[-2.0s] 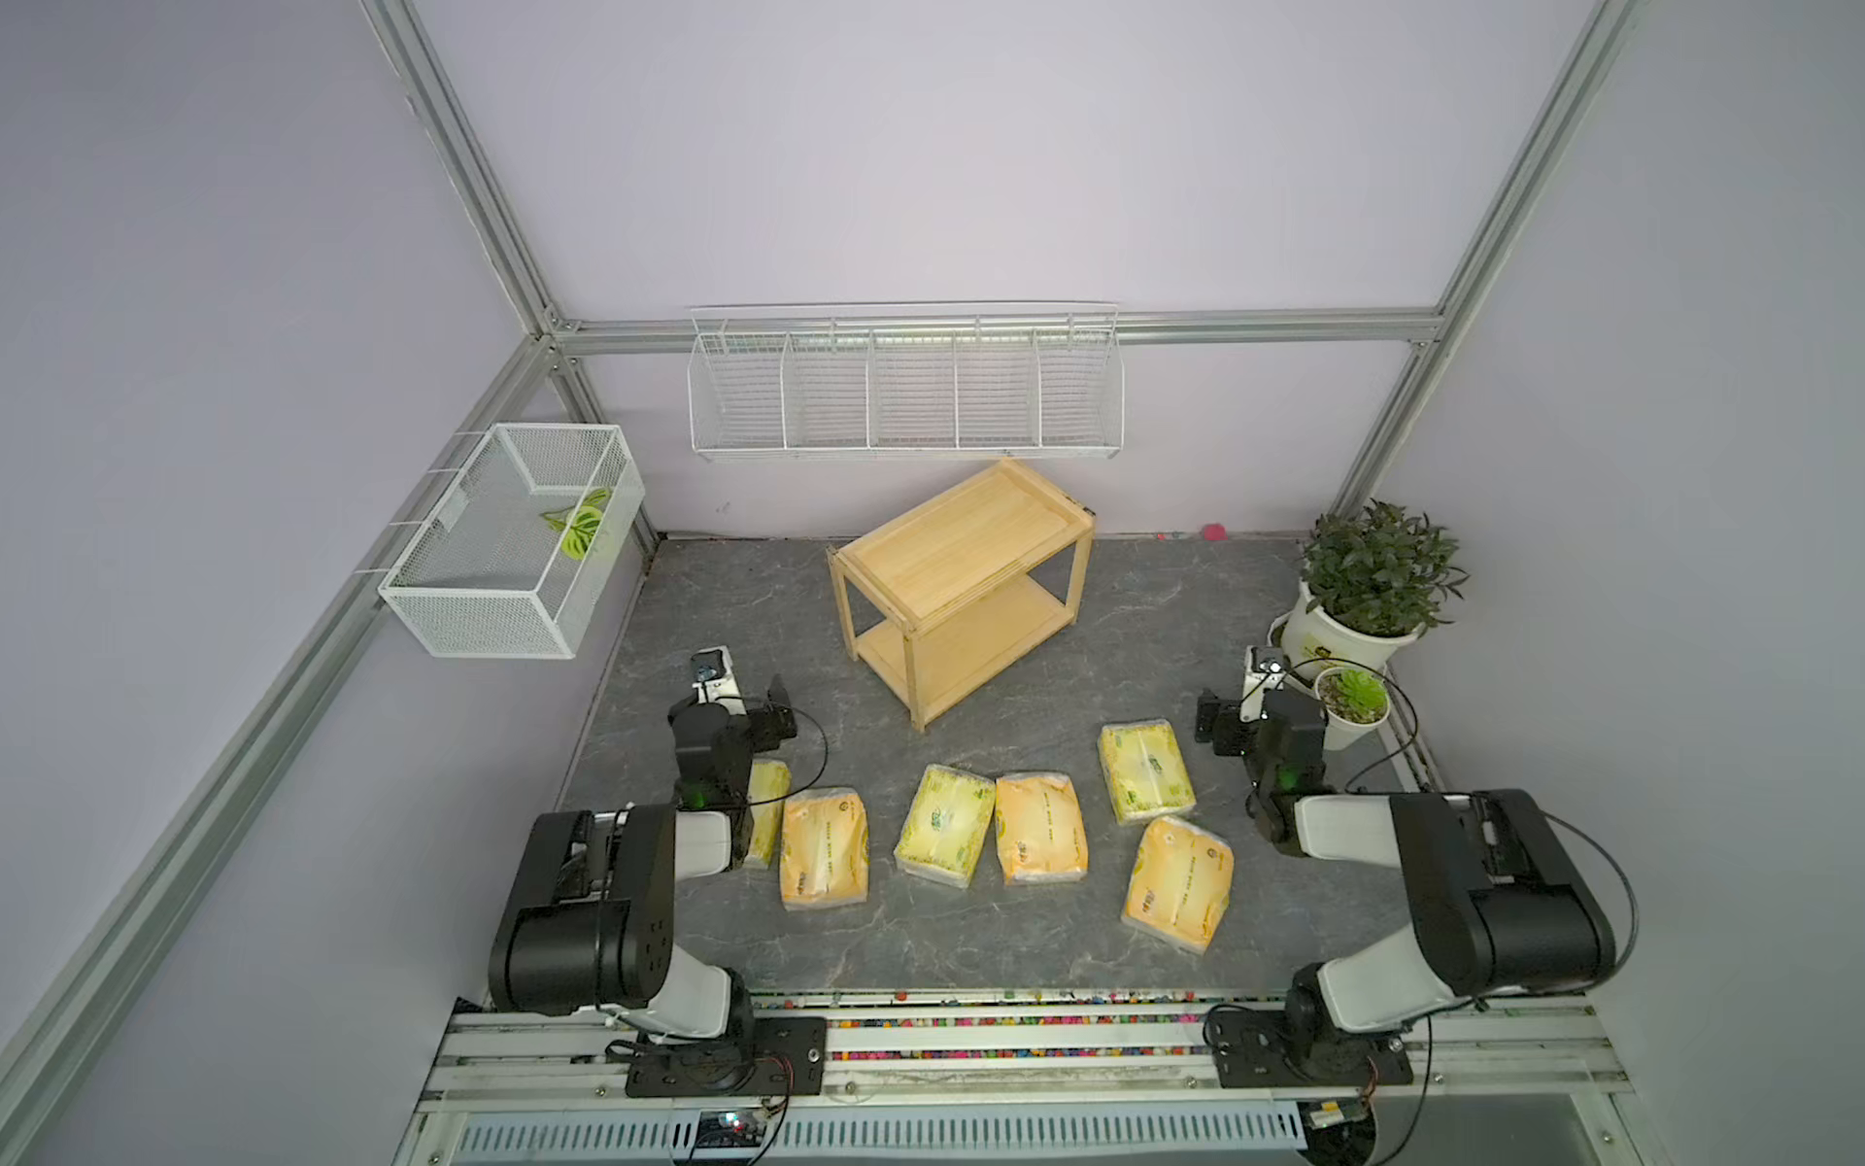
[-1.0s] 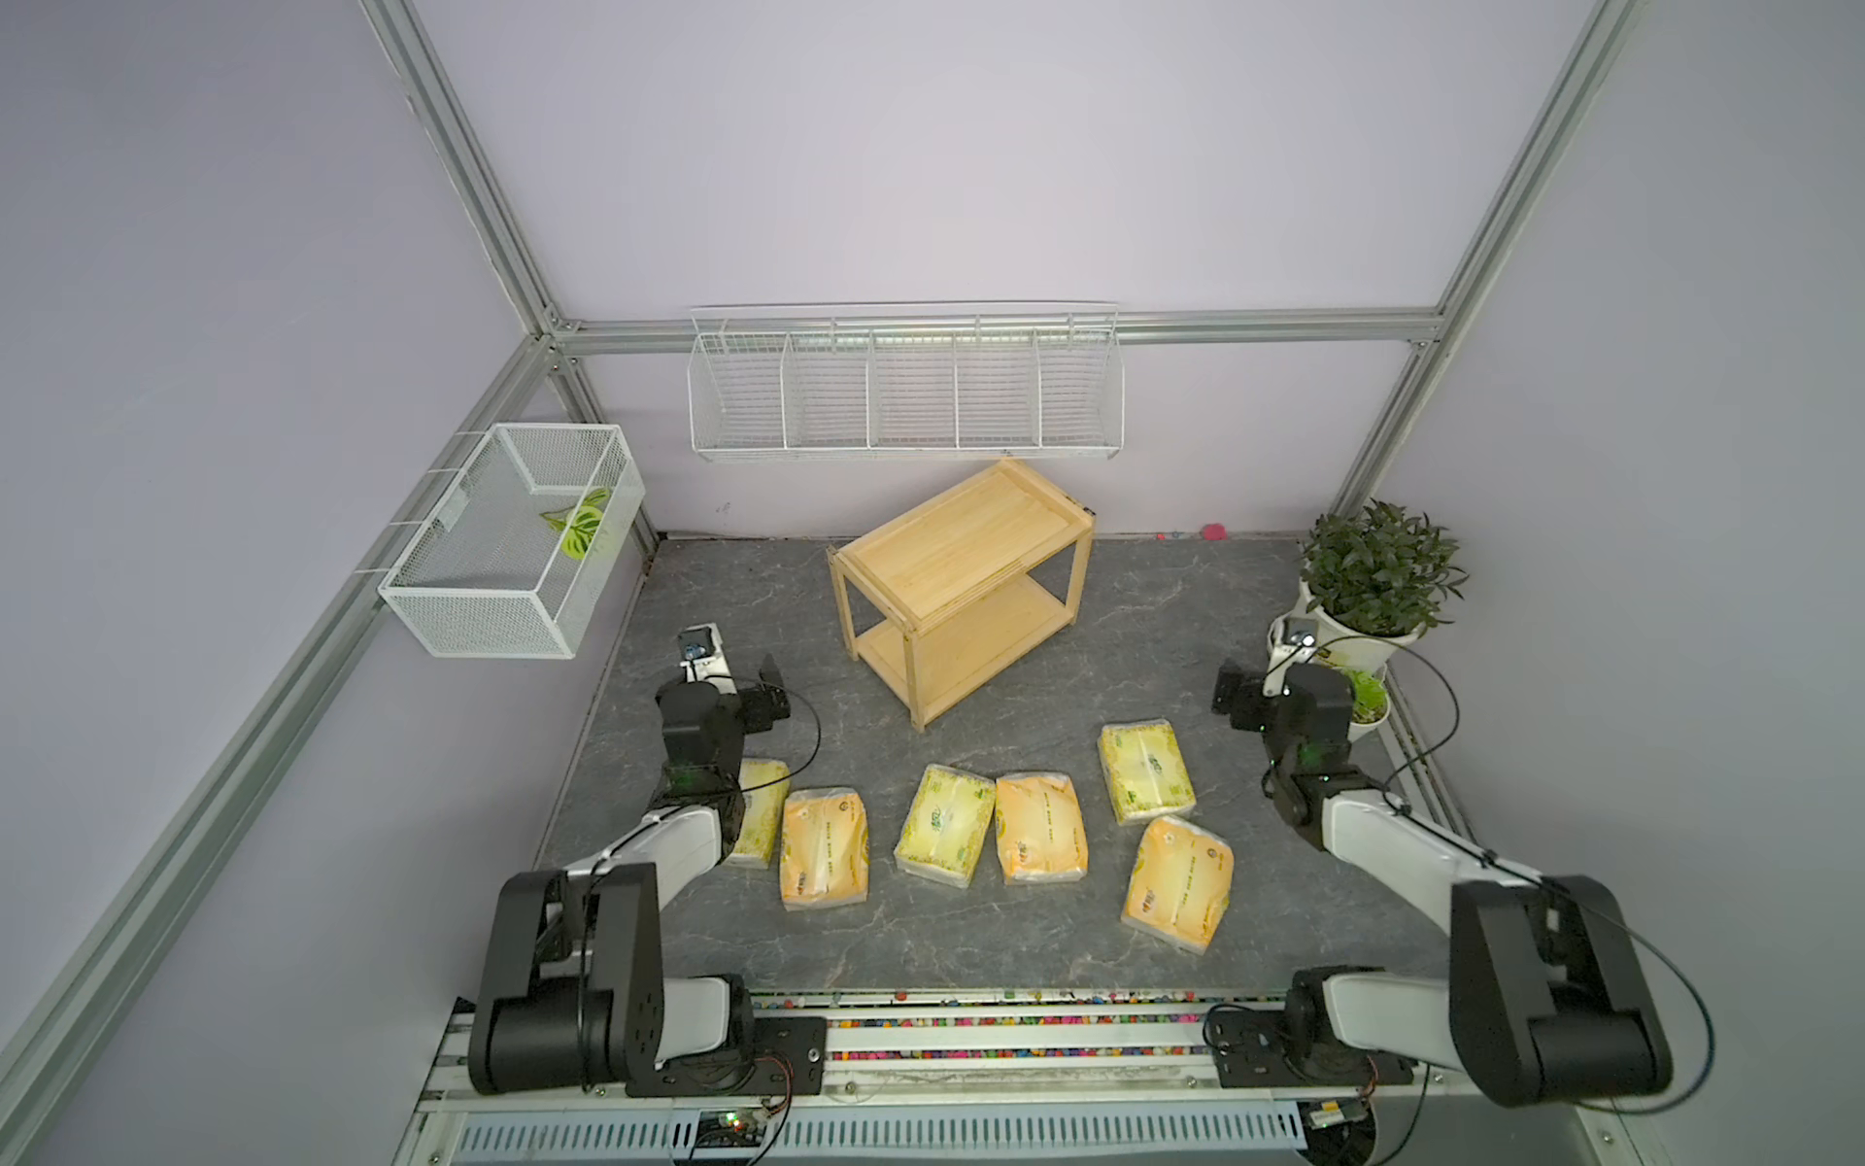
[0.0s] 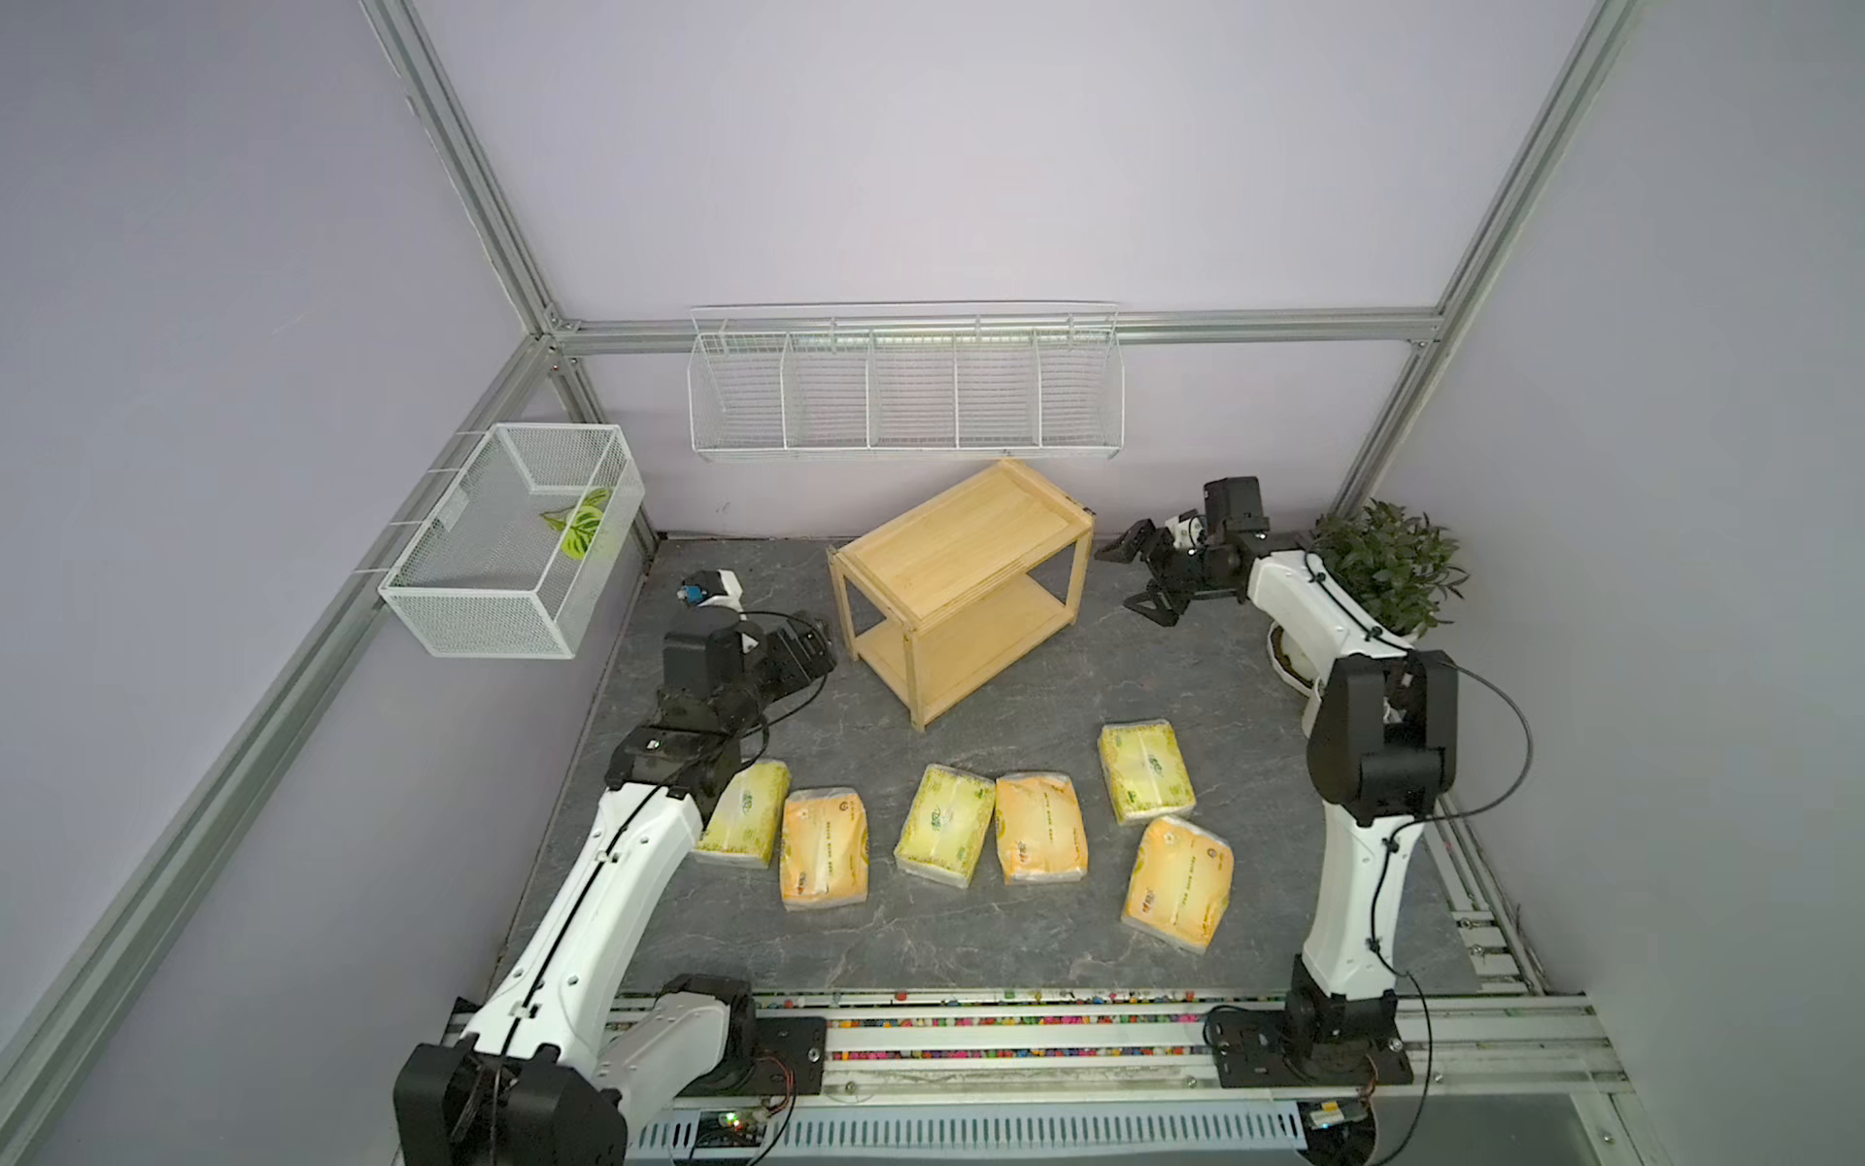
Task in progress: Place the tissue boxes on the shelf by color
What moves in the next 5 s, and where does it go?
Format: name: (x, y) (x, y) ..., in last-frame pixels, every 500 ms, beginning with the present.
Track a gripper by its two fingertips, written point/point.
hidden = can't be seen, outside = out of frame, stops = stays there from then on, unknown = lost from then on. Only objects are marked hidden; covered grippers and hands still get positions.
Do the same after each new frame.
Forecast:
wooden two-tier shelf: (962, 586) (959, 586) (959, 586) (950, 594) (935, 615) (942, 630) stops
robot's left gripper: (763, 652)/(828, 619) (781, 646)/(845, 614) (796, 631)/(860, 599) (800, 609)/(863, 577) (800, 603)/(864, 573) (799, 600)/(865, 574) (841, 600)/(906, 579) (777, 554)/(851, 530) (833, 637)/(903, 625) (869, 758)/(938, 742) (816, 766)/(888, 736)
robot's right gripper: (1097, 555)/(1126, 601) (1090, 539)/(1118, 587) (1085, 527)/(1107, 574) (1069, 551)/(1093, 596) (1055, 574)/(1083, 615) (1037, 621)/(1072, 659) (1126, 578)/(1157, 627) (1181, 597)/(1216, 649) (1206, 701)/(1243, 753) (1053, 830)/(1112, 853) (920, 843)/(990, 838)

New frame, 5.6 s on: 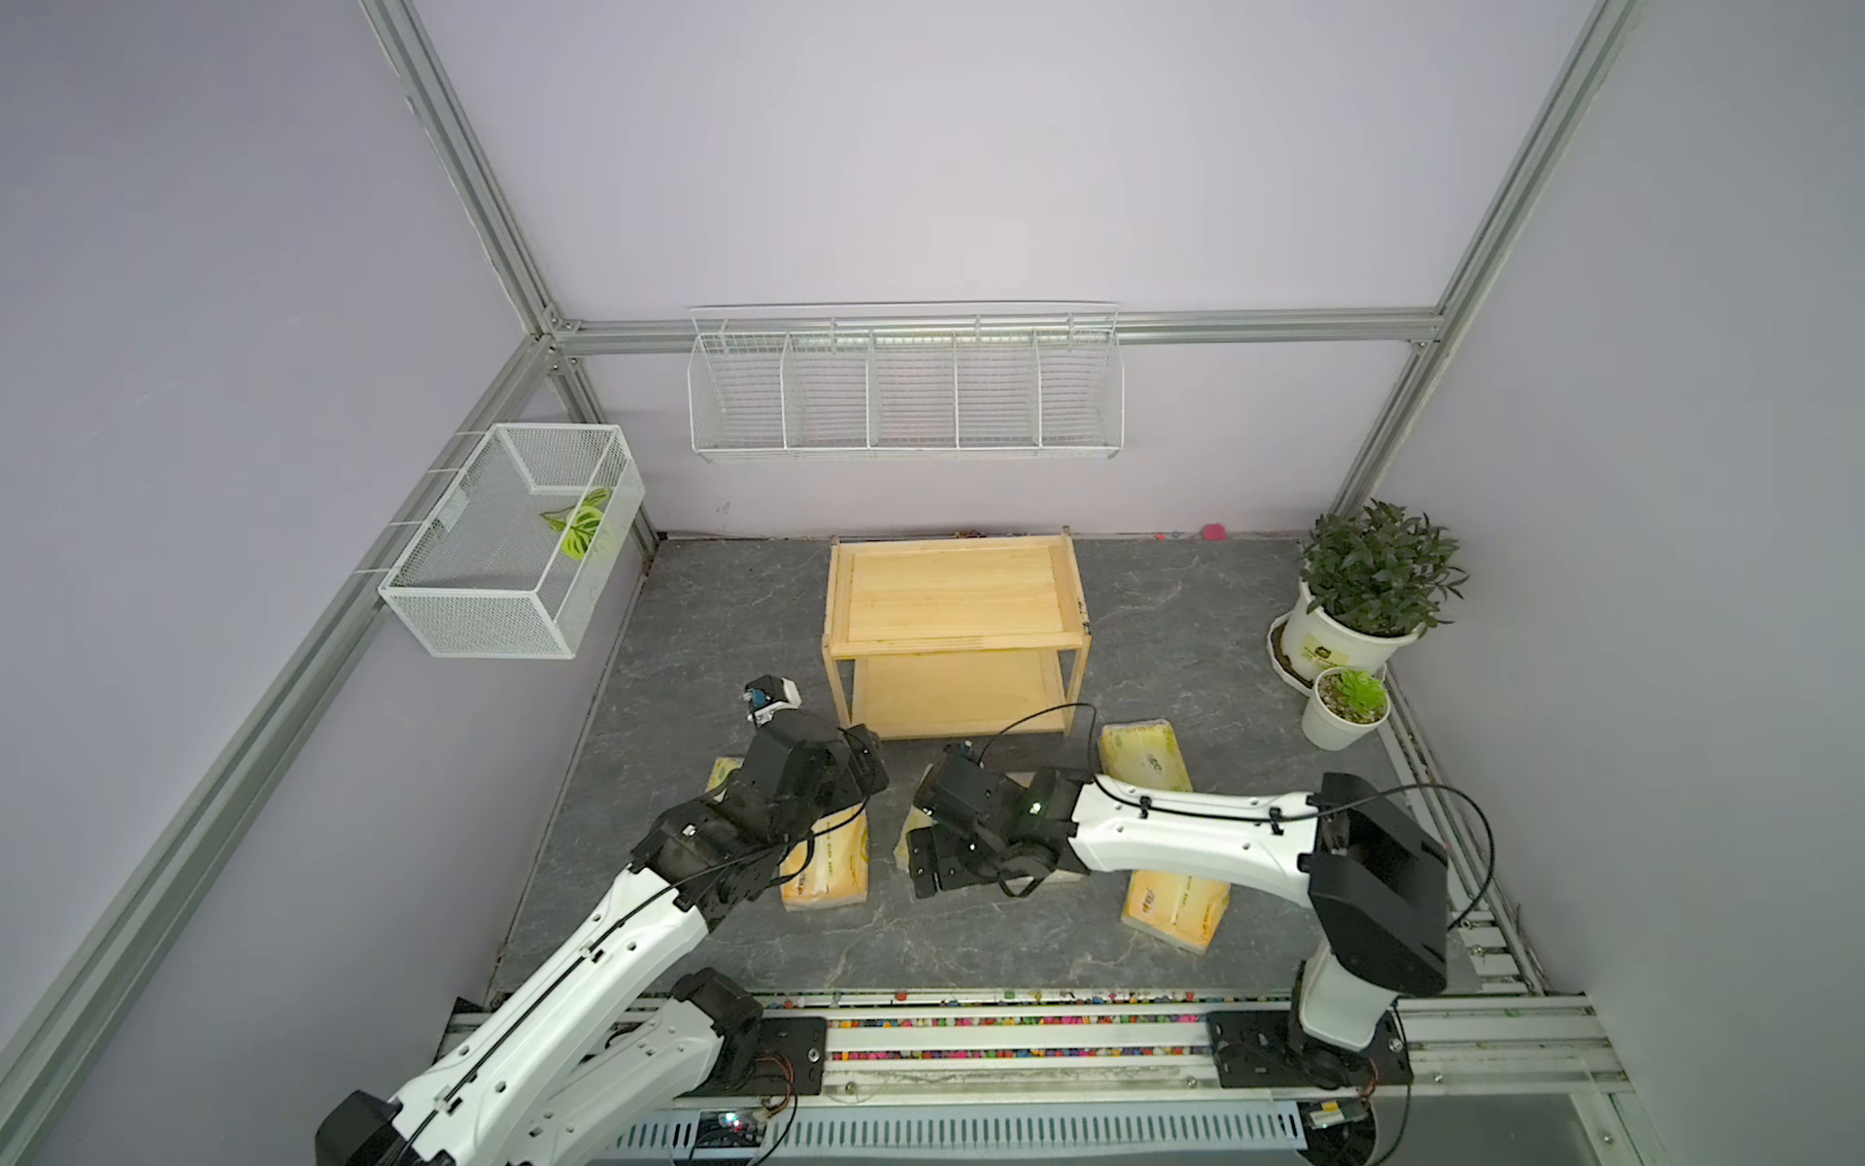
yellow tissue pack: (944, 825) (950, 818) (959, 804) (968, 790) (969, 790) (966, 792) (958, 797) (957, 799) stops
orange tissue pack: (1040, 825) (1048, 819) (1074, 809) (1110, 800) stops
robot's left gripper: (802, 771)/(876, 740) (802, 771)/(876, 740) (807, 774)/(880, 743) (855, 791)/(922, 766) (882, 798)/(944, 773) (888, 812)/(948, 784) (891, 816)/(950, 786) (902, 812)/(959, 780) (920, 806)/(969, 769) (916, 818)/(965, 781) (908, 826)/(960, 790)
robot's right gripper: (912, 870)/(985, 856) (923, 877)/(995, 862) (984, 837)/(1056, 833) (1028, 810)/(1099, 818) (978, 799)/(1044, 807) (955, 800)/(1015, 810) (939, 829)/(992, 845) (958, 802)/(999, 830) (955, 796)/(982, 827) (951, 812)/(967, 835) (958, 820)/(967, 838)

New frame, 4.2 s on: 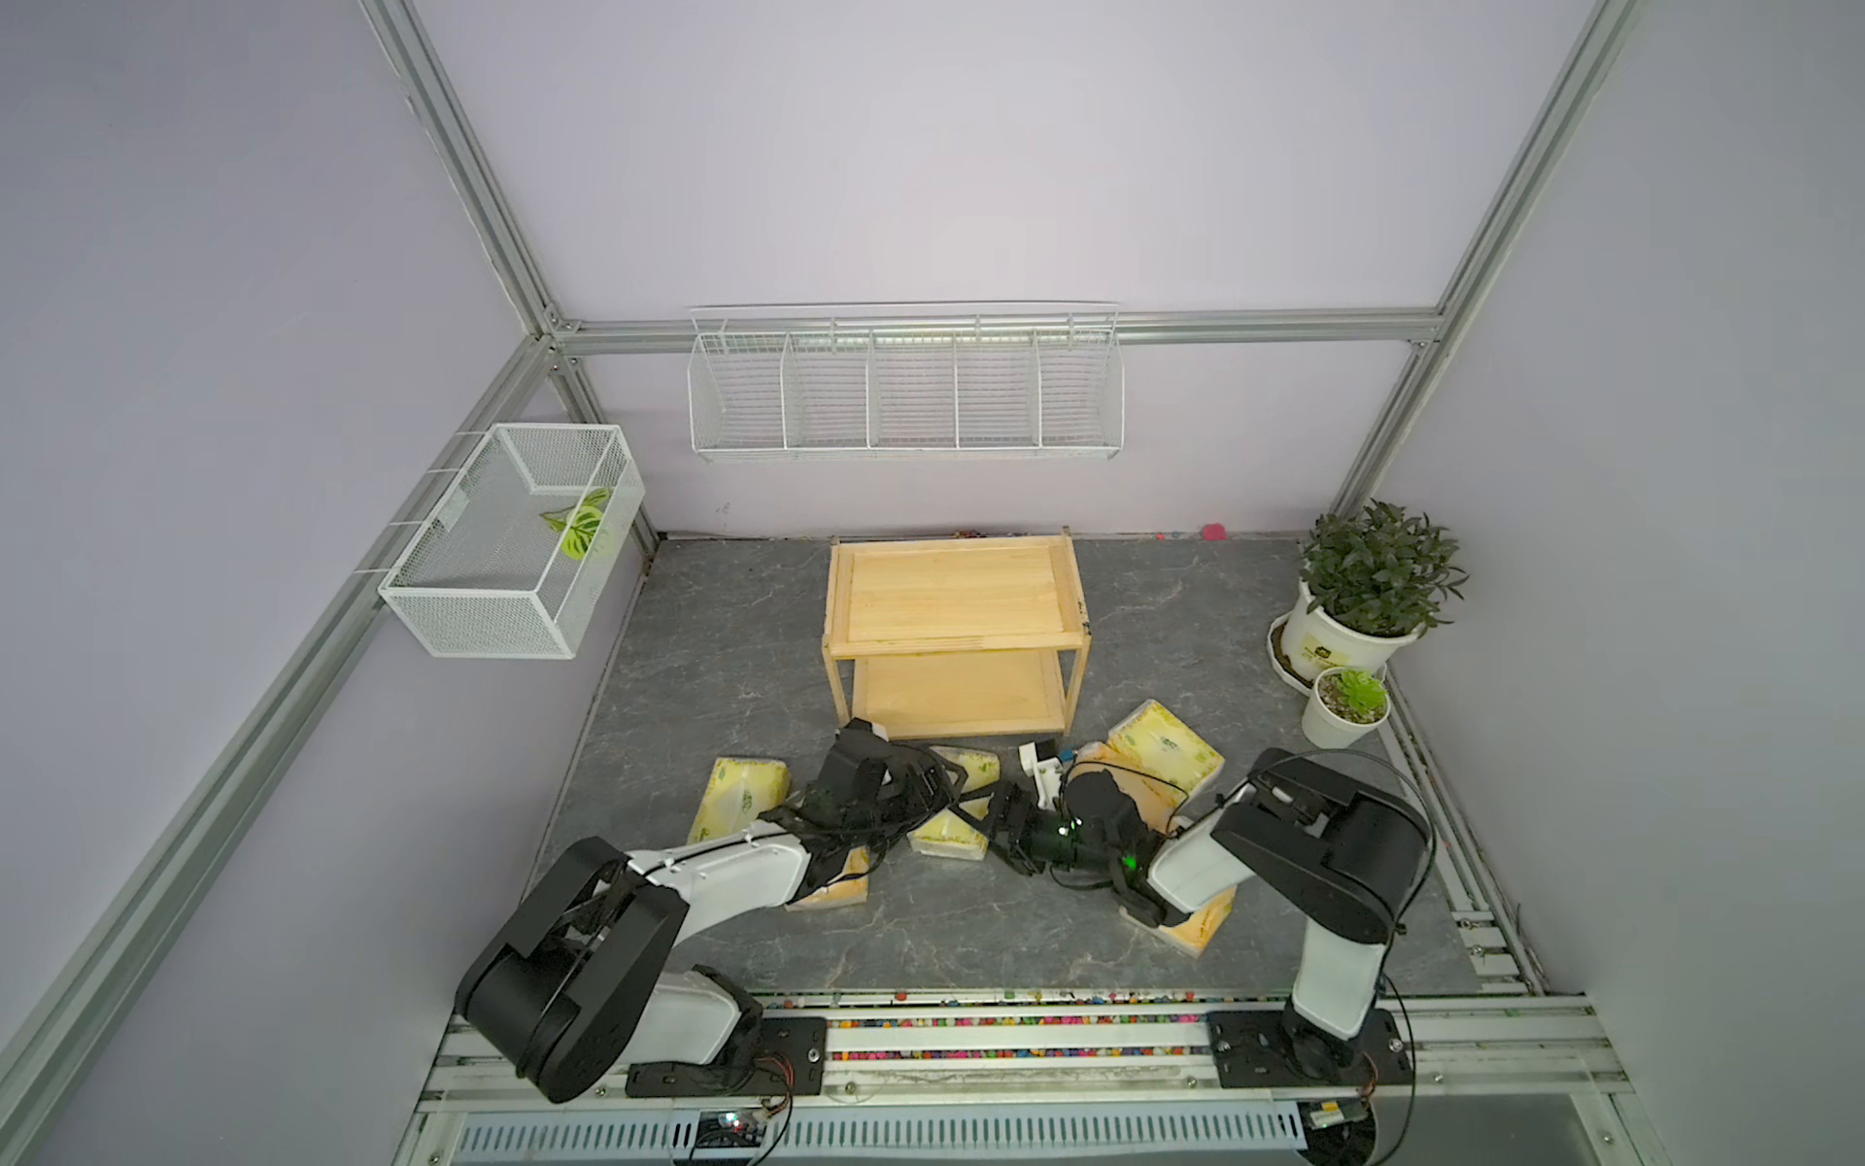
yellow tissue pack: (956, 802) (952, 806) (948, 811) (944, 816) (925, 795) (906, 759) (896, 723) (892, 703) stops
robot's left gripper: (917, 813)/(965, 776) (913, 823)/(963, 786) (904, 822)/(958, 787) (872, 746)/(934, 715) (816, 724)/(881, 690) (799, 732)/(867, 698) (790, 707)/(860, 674) (770, 660)/(836, 619) (783, 630)/(846, 593) (800, 632)/(860, 597) (808, 631)/(866, 597)
robot's right gripper: (950, 804)/(974, 833) (953, 811)/(966, 835) (959, 823)/(966, 837) (953, 831)/(960, 843) (927, 803)/(933, 814) (906, 782)/(912, 792) (906, 734)/(912, 744) (894, 715)/(899, 725) (896, 701)/(901, 712) (896, 690)/(903, 701) (898, 675)/(921, 703)

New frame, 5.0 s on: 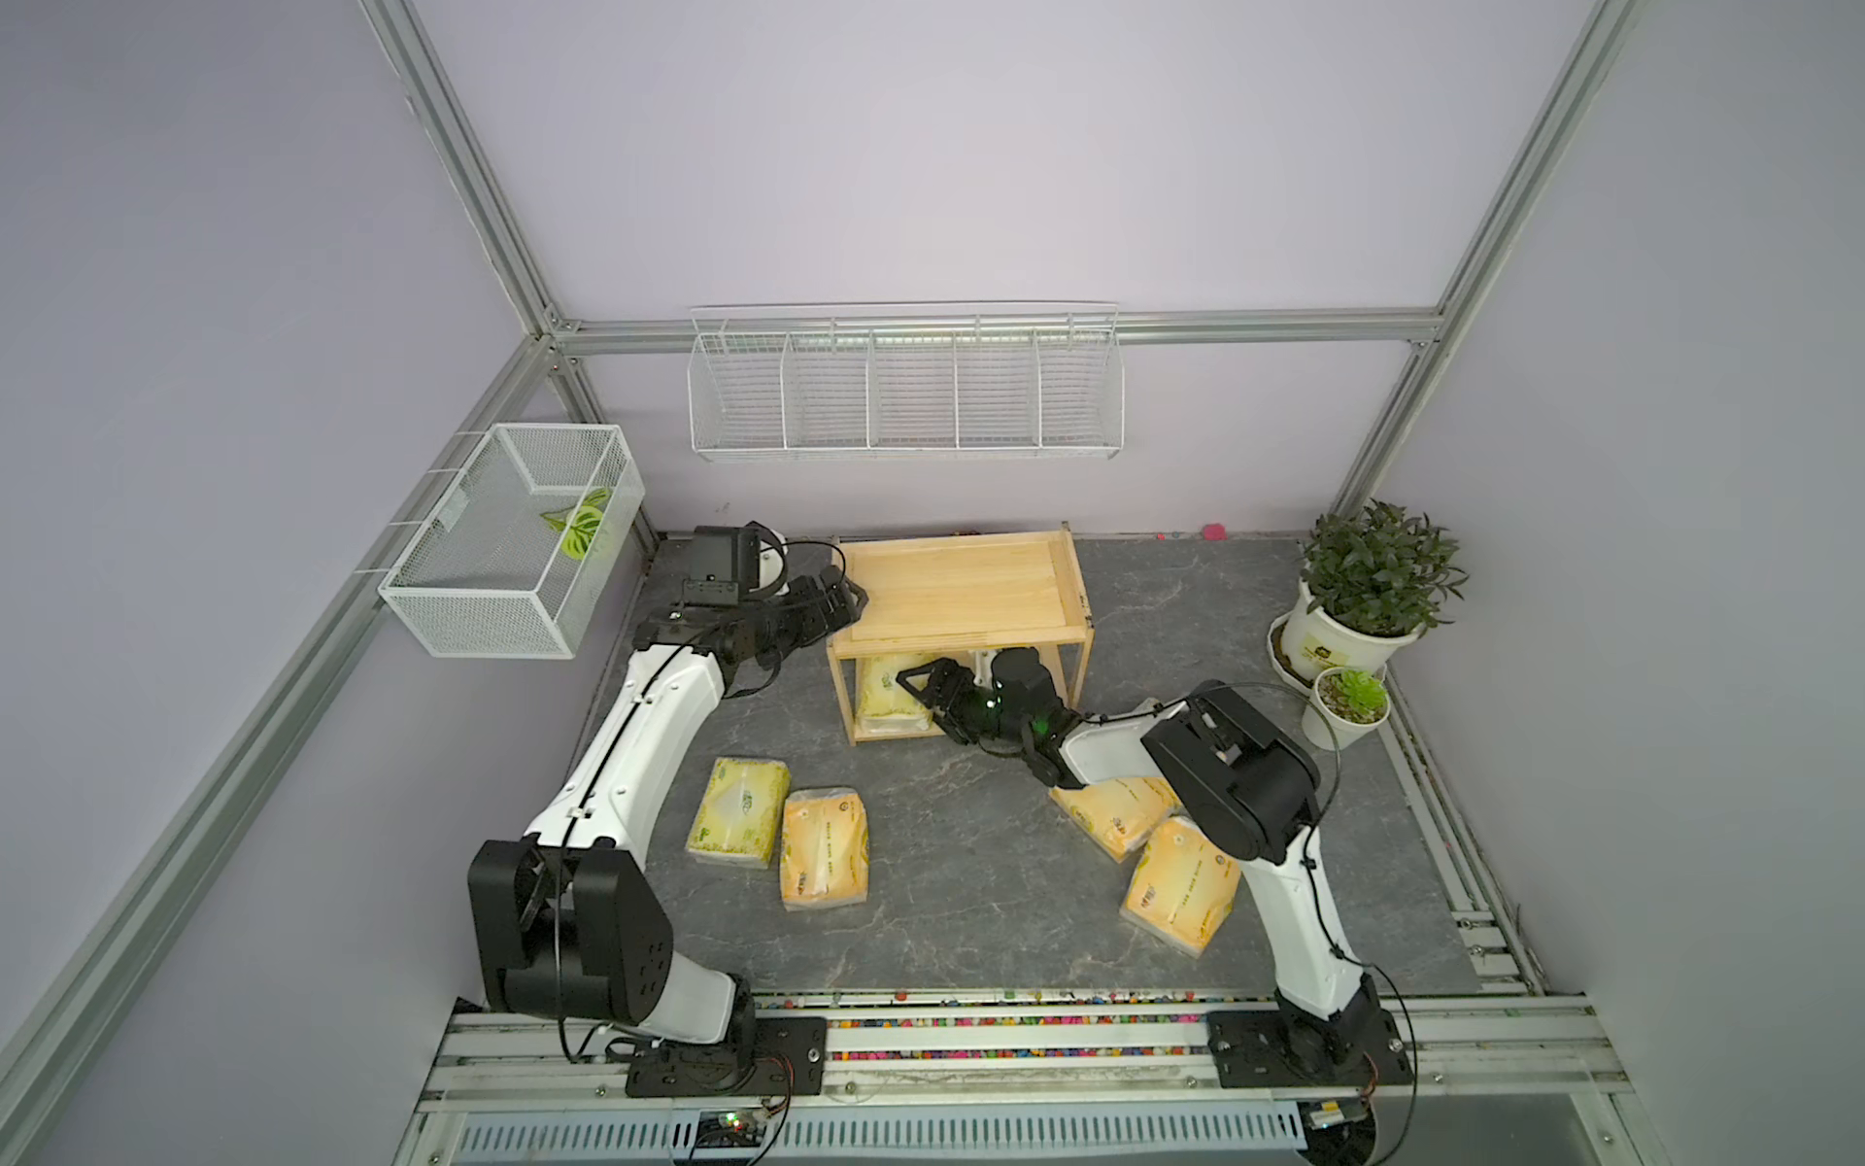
robot's left gripper: (808, 631)/(866, 597) (810, 633)/(868, 599) (814, 638)/(871, 604) (816, 643)/(873, 610) (816, 643)/(873, 610) (816, 645)/(873, 613) (821, 649)/(877, 616) (824, 652)/(879, 620) (825, 652)/(880, 620) (810, 631)/(868, 599) (721, 616)/(794, 578)
robot's right gripper: (898, 675)/(921, 703) (912, 678)/(941, 705) (897, 668)/(924, 694) (889, 673)/(917, 698) (916, 695)/(951, 721) (927, 671)/(954, 699) (926, 650)/(948, 682) (903, 624)/(924, 657) (892, 630)/(915, 662) (918, 655)/(945, 685) (867, 746)/(907, 761)

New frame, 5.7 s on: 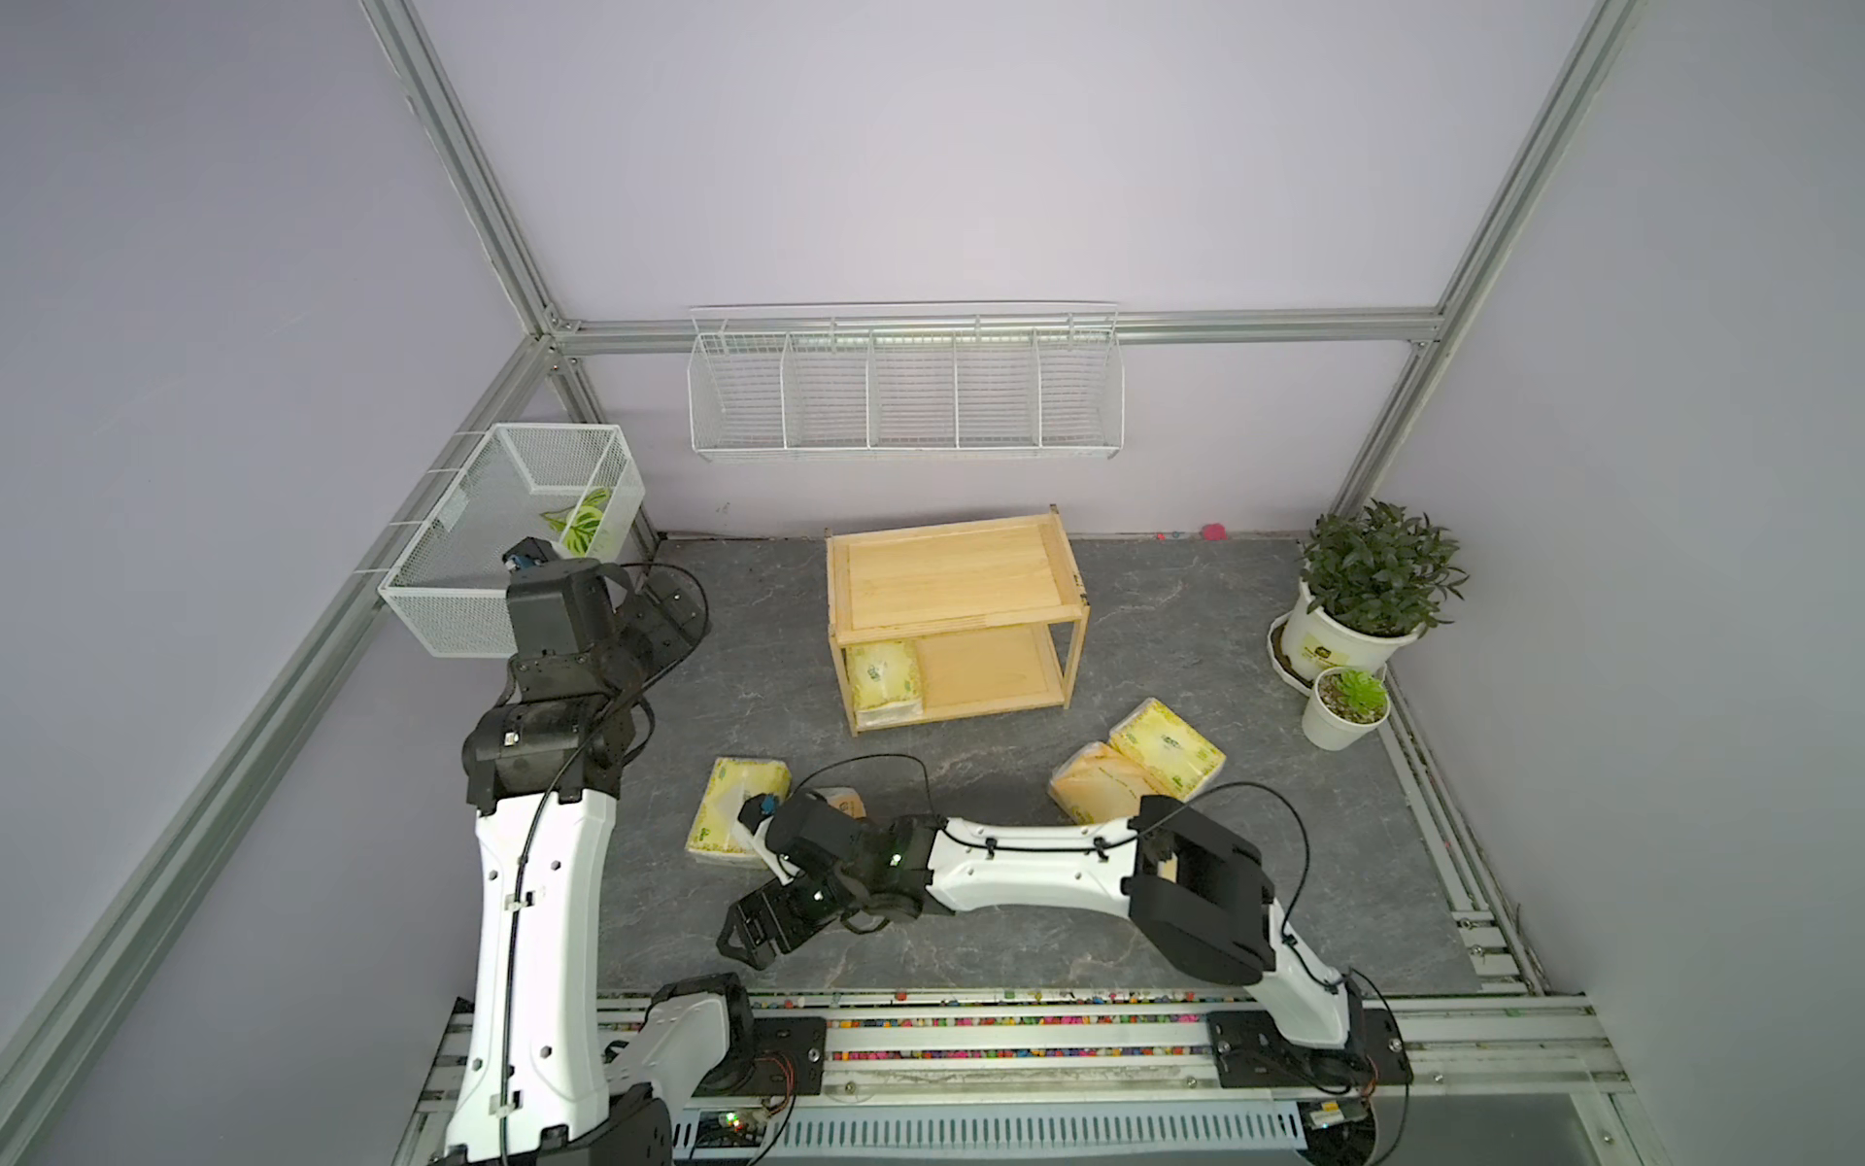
orange tissue pack: (825, 845) (822, 837) (860, 772) stops
robot's left gripper: (603, 647)/(682, 591) (614, 659)/(690, 603) (628, 682)/(703, 627) (656, 745)/(724, 691) (651, 788)/(702, 723) (685, 824)/(732, 759) (707, 822)/(749, 759) (723, 824)/(765, 762) (729, 821)/(773, 761) (730, 824)/(775, 764) (705, 769)/(753, 711)
robot's right gripper: (720, 946)/(777, 908) (704, 942)/(764, 902) (811, 856)/(869, 836) (775, 838)/(829, 829) (761, 833)/(813, 831) (763, 836)/(815, 835) (781, 832)/(836, 833) (757, 821)/(810, 828) (741, 817)/(783, 834) (772, 836)/(792, 845) (780, 846)/(790, 849)

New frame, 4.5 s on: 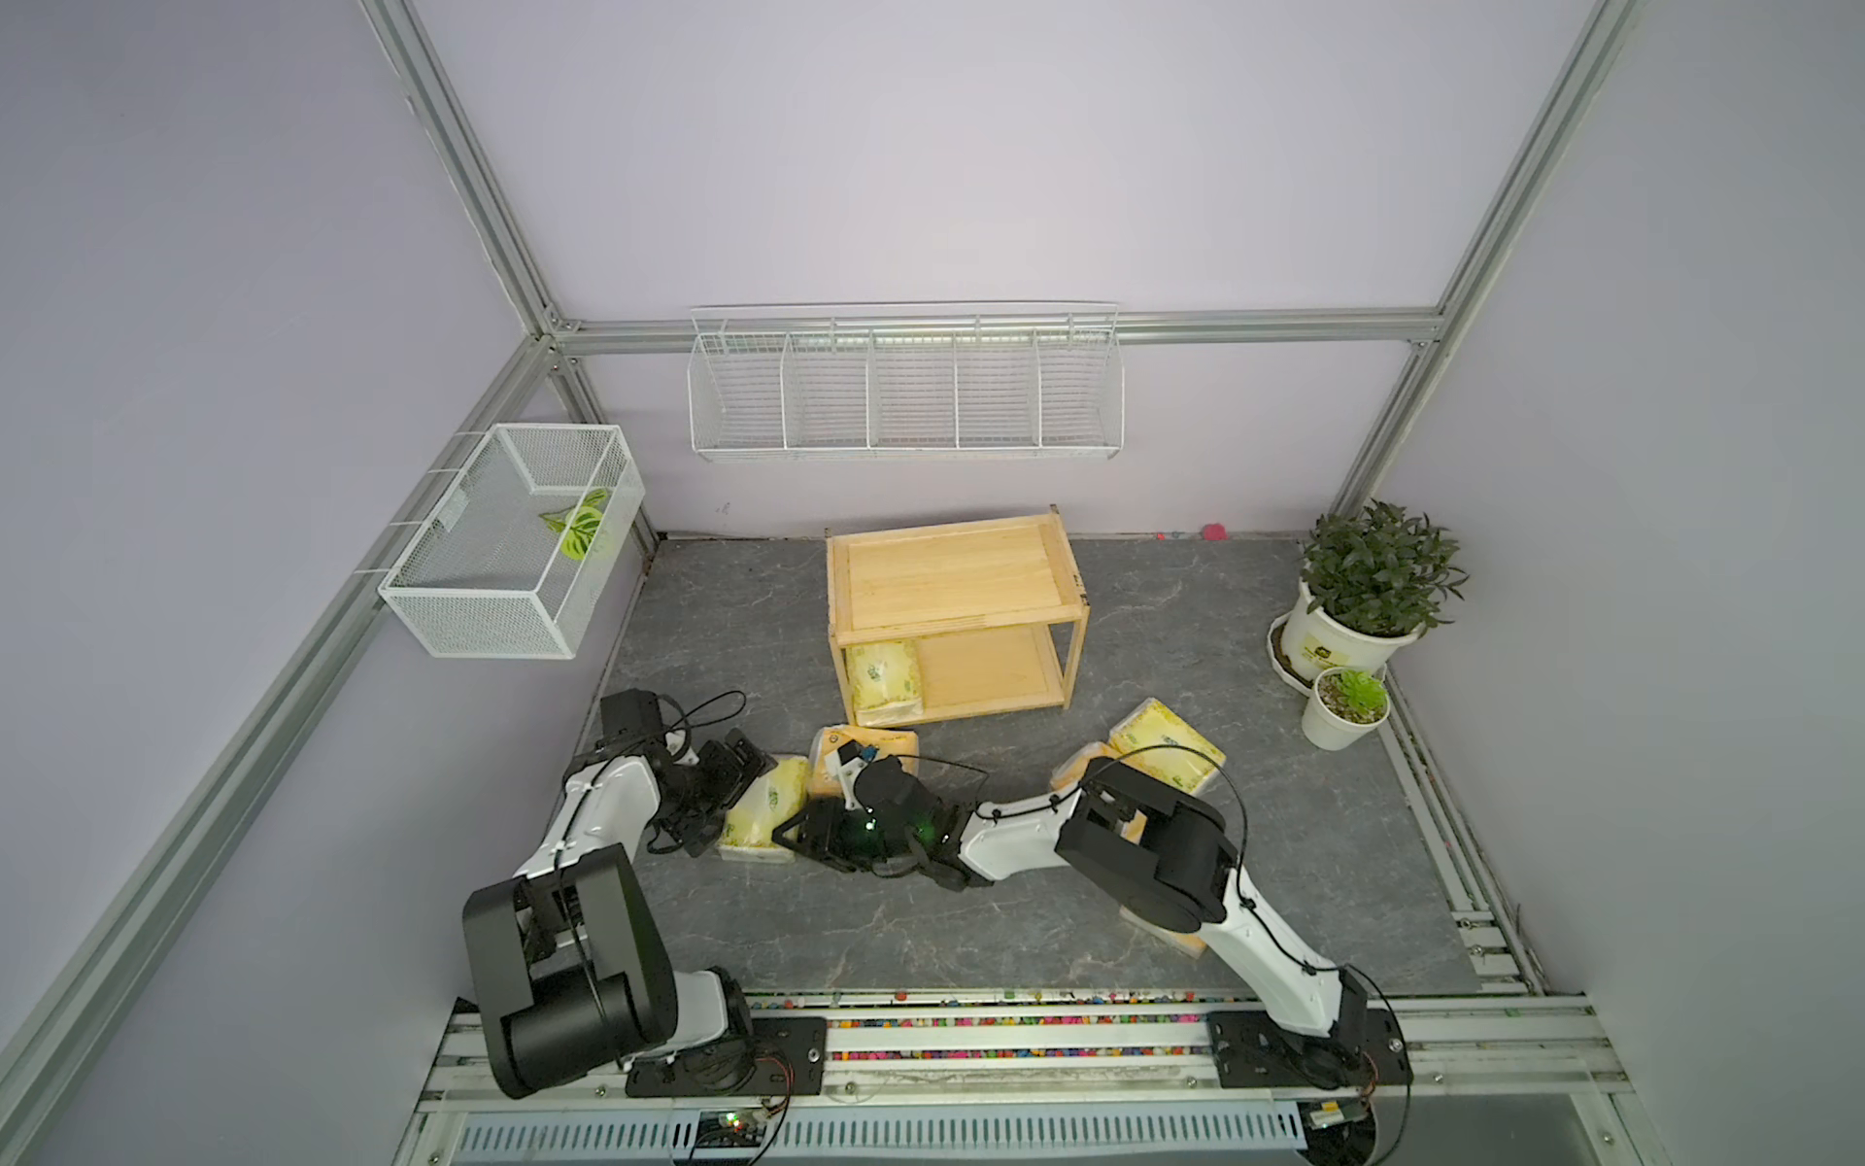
yellow tissue pack: (764, 807) (764, 820) (772, 823) (857, 784) (958, 728) (985, 695) (981, 674) stops
robot's left gripper: (730, 824)/(775, 764) (705, 769)/(753, 711) (692, 727)/(742, 669) (711, 700)/(761, 645) (732, 680)/(785, 629) (763, 652)/(818, 607) (786, 651)/(842, 609) (801, 647)/(859, 607) stops
robot's right gripper: (772, 836)/(792, 845) (780, 846)/(790, 849) (785, 857)/(793, 860) (877, 815)/(884, 819) (979, 754)/(986, 760) (997, 720)/(1005, 727) (982, 699)/(989, 706) (966, 685)/(988, 704) (973, 673)/(1007, 698) (982, 669)/(1017, 693) (968, 650)/(996, 676)

